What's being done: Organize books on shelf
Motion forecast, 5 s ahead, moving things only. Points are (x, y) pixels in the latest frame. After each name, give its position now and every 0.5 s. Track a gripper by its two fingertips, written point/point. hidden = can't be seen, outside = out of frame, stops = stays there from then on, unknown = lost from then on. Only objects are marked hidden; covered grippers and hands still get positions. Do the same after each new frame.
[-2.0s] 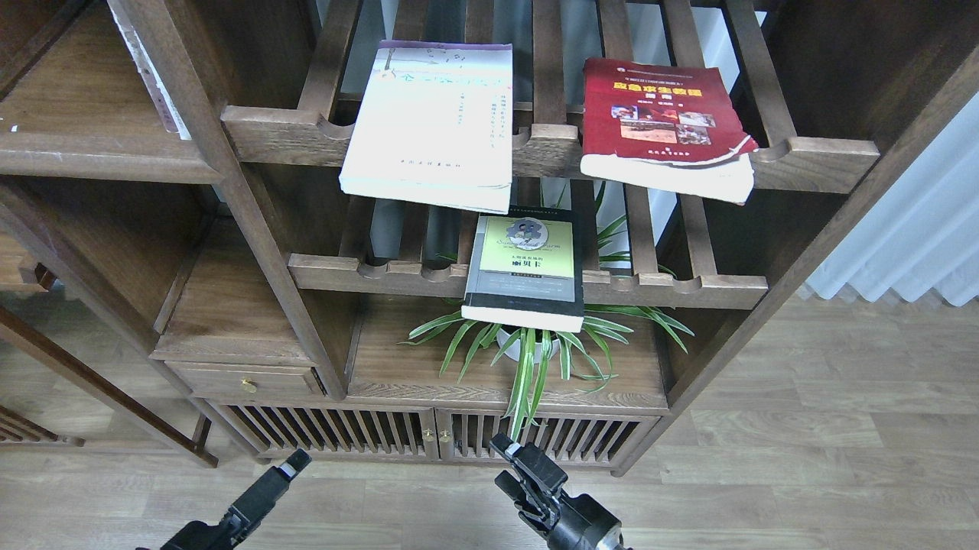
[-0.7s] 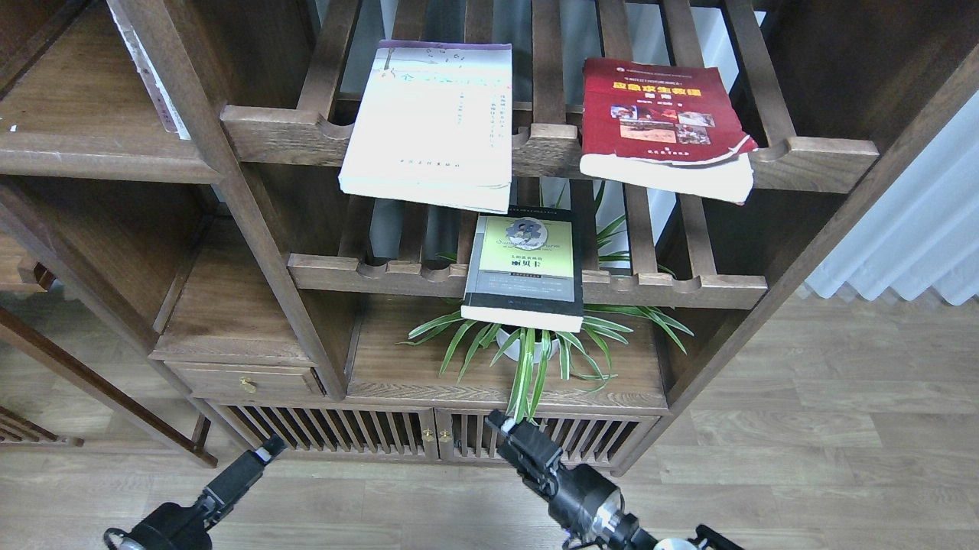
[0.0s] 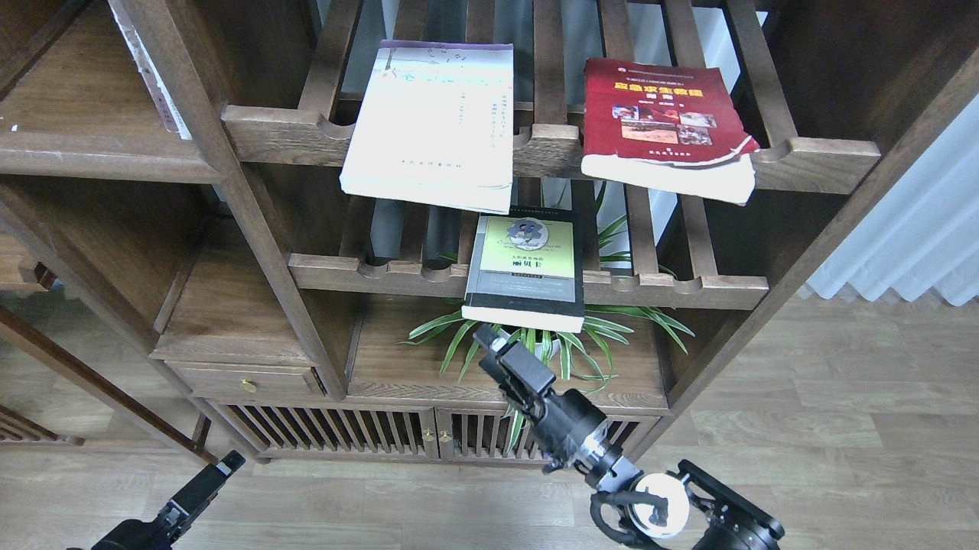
green and black book: (525, 269) (525, 269) (528, 262) (500, 303) (469, 365) (434, 436) (424, 453) (425, 455) (419, 462) (366, 455) (222, 402)
robot's left gripper: (214, 448)/(261, 495) (205, 450)/(252, 496) (198, 448)/(246, 493) (192, 444)/(241, 489) (218, 439)/(271, 479) (272, 427)/(327, 464) (348, 414)/(400, 453) (396, 420)/(421, 440) (413, 439)/(416, 442) (374, 427)/(377, 430) (212, 367)/(215, 370)
robot's right gripper: (517, 305)/(465, 347) (534, 277)/(497, 299) (542, 285)/(539, 287) (516, 336)/(513, 338) (481, 416)/(479, 418) (456, 459)/(453, 462) (446, 474)/(443, 477) (445, 475)/(443, 479) (448, 478)/(443, 484) (469, 463)/(432, 522) (476, 462)/(438, 522)

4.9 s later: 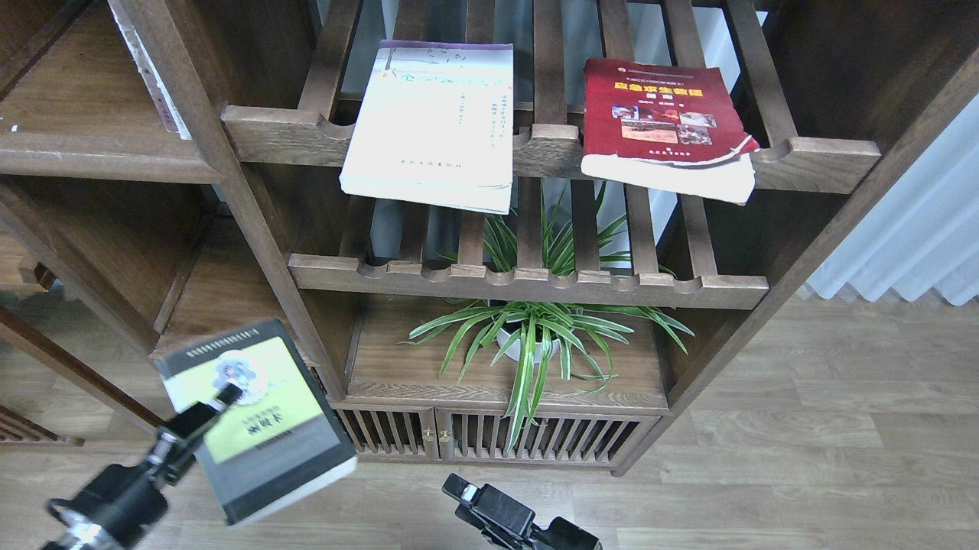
green and black book: (254, 422) (94, 319) (9, 94) (18, 11) hidden (58, 6) (78, 51) (75, 60) (72, 83) stops
robot's left gripper: (246, 388)/(250, 390) (10, 230)/(16, 234) outside outside outside outside outside outside outside outside/(16, 228) outside/(45, 307)
robot's right gripper: (474, 464)/(436, 523) (481, 469)/(443, 528) (483, 467)/(446, 525) (486, 463)/(449, 519) (490, 458)/(452, 514) (490, 456)/(451, 512) (494, 451)/(455, 506) (495, 450)/(456, 504) (533, 384)/(485, 425) (583, 304)/(527, 338) (648, 222)/(581, 252)

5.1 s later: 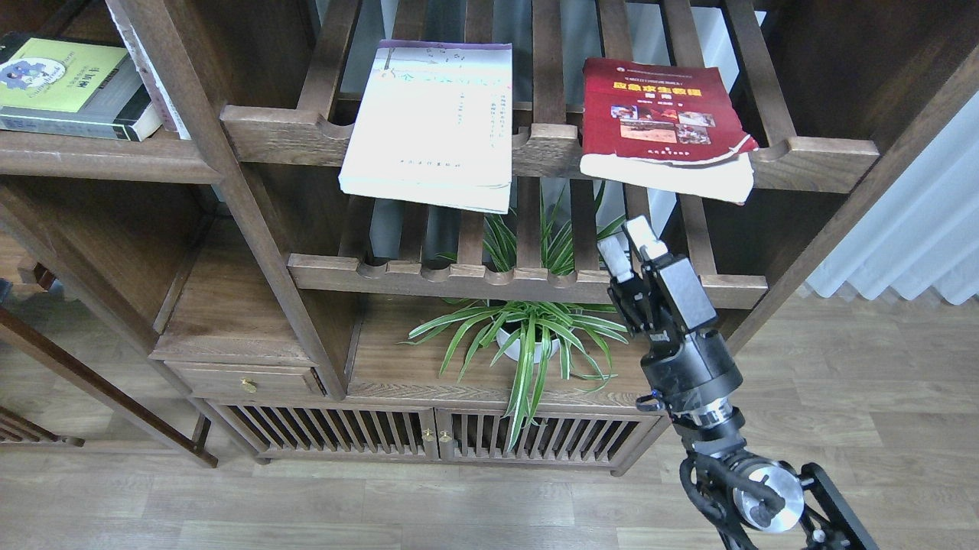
red book: (665, 128) (665, 128) (665, 128) (667, 123) (673, 107) (663, 136) (636, 261) (608, 357) (510, 400) (453, 437) (451, 455)
robot's left gripper: outside/(47, 308) outside/(49, 314) outside/(48, 317) outside/(46, 317) outside/(46, 317) outside/(52, 338) (34, 317)/(112, 357) (95, 338)/(168, 374) (268, 388)/(322, 427) (386, 420)/(431, 460) (444, 446)/(452, 453)
robot's right gripper: (648, 214)/(580, 245) (697, 136)/(618, 169) (707, 143)/(630, 179) (713, 110)/(648, 141) (692, 142)/(688, 144) (667, 217)/(663, 219) (637, 325)/(635, 327) (616, 395)/(613, 396) (517, 436)/(514, 439) (465, 473)/(462, 477) (465, 475)/(462, 478)

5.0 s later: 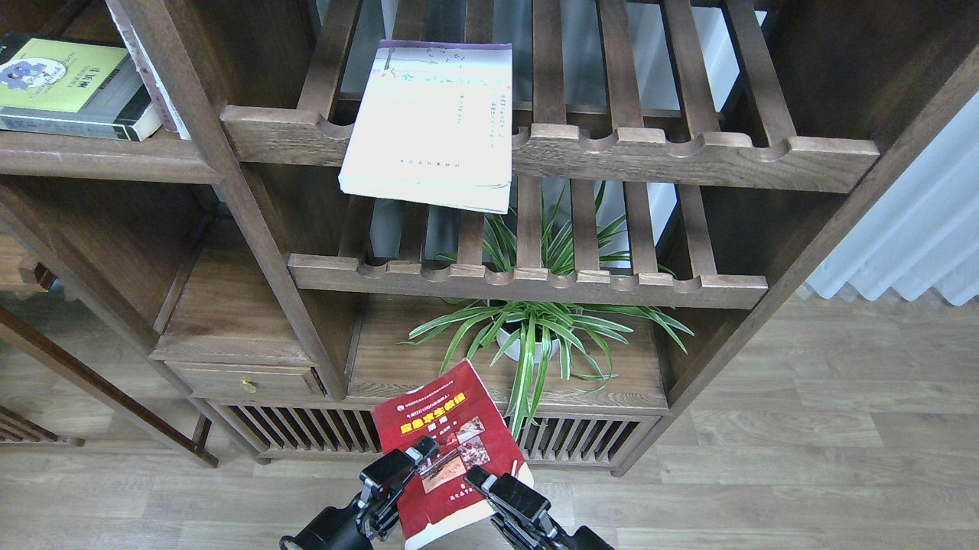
red book: (451, 455) (403, 426) (218, 367) (27, 172) (18, 80) (18, 11) (97, 35) (121, 52) stops
robot's left gripper: (445, 446)/(452, 453) (396, 418)/(400, 420) (206, 353)/(210, 357) outside outside outside outside outside outside/(9, 134) outside/(67, 261) (10, 244)/(81, 301)
robot's right gripper: (465, 475)/(462, 478) (477, 471)/(437, 523) (481, 481)/(442, 534) (482, 482)/(443, 535) (483, 481)/(444, 534) (489, 476)/(449, 528) (489, 476)/(449, 527) (518, 448)/(476, 491) (532, 386)/(483, 423) (507, 286)/(452, 332) (479, 184)/(417, 244)

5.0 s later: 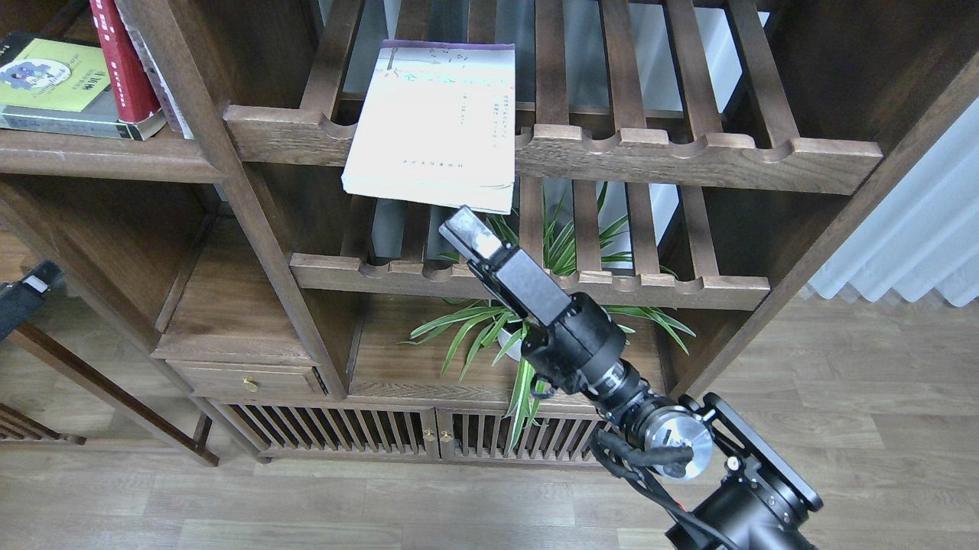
white and lilac book: (431, 125) (431, 125) (428, 128) (409, 142) (411, 262) (401, 355) (392, 382) (391, 396) (385, 405) (370, 399) (272, 325)
robot's left gripper: (10, 244)/(81, 301) (10, 250)/(80, 307) (11, 253)/(80, 311) (96, 298)/(163, 344) (184, 316)/(245, 358) (270, 317)/(328, 360) (342, 337)/(393, 377) (361, 338)/(385, 355) (366, 354)/(371, 358) (337, 360)/(342, 364) (245, 288)/(250, 292)
robot's right gripper: (479, 184)/(417, 244) (467, 154)/(407, 213) (438, 147)/(437, 147) (414, 227)/(413, 228) (411, 341)/(410, 342) (409, 415)/(408, 417) (396, 437)/(395, 438) (395, 444)/(394, 446) (395, 440)/(394, 442) (402, 423)/(401, 427) (436, 393)/(396, 463)

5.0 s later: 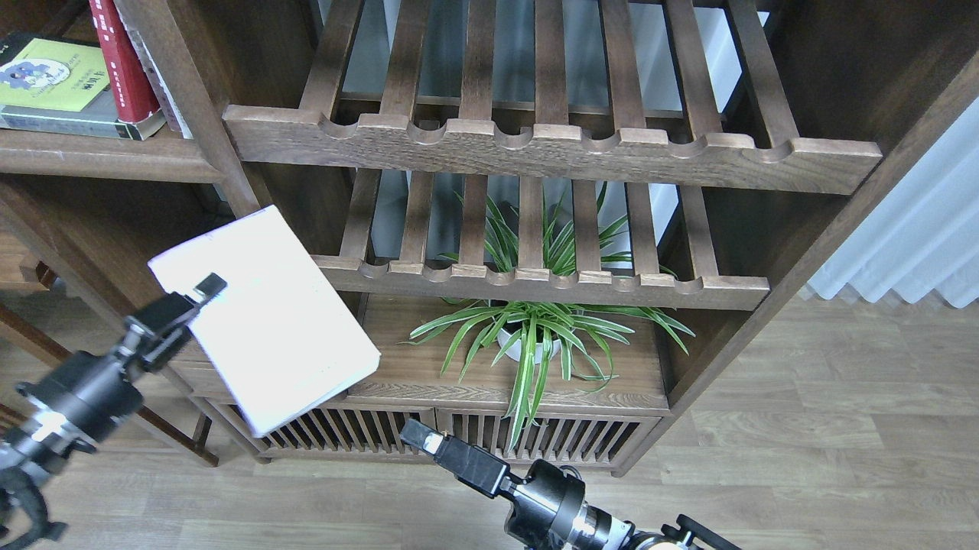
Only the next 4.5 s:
white and lilac book: (265, 319) (138, 262) (15, 125) hidden hidden (31, 5) (42, 9) (83, 44) stops
robot's left gripper: (236, 281)/(241, 286) (75, 149)/(84, 157) outside outside outside outside outside outside outside outside/(50, 129)
robot's right gripper: (437, 393)/(396, 463) (443, 389)/(401, 458) (442, 390)/(400, 458) (439, 392)/(398, 461) (436, 391)/(394, 460) (438, 388)/(395, 457) (441, 384)/(398, 452) (485, 324)/(430, 381) (500, 312)/(444, 365) (501, 311)/(445, 365)

